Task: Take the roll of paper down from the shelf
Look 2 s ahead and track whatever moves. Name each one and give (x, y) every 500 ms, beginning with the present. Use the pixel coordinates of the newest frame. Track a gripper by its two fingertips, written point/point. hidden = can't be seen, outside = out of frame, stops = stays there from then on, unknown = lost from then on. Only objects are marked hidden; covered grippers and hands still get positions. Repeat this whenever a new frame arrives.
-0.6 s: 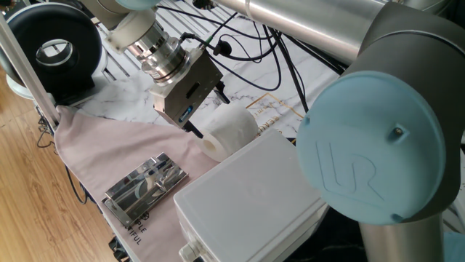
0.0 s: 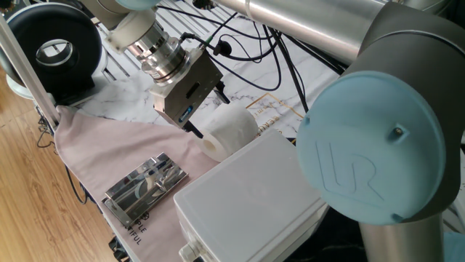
gripper: (215, 118)/(216, 116) (211, 112)/(213, 110) (206, 113)/(208, 111) (195, 112)/(197, 110) (180, 103)/(182, 101)

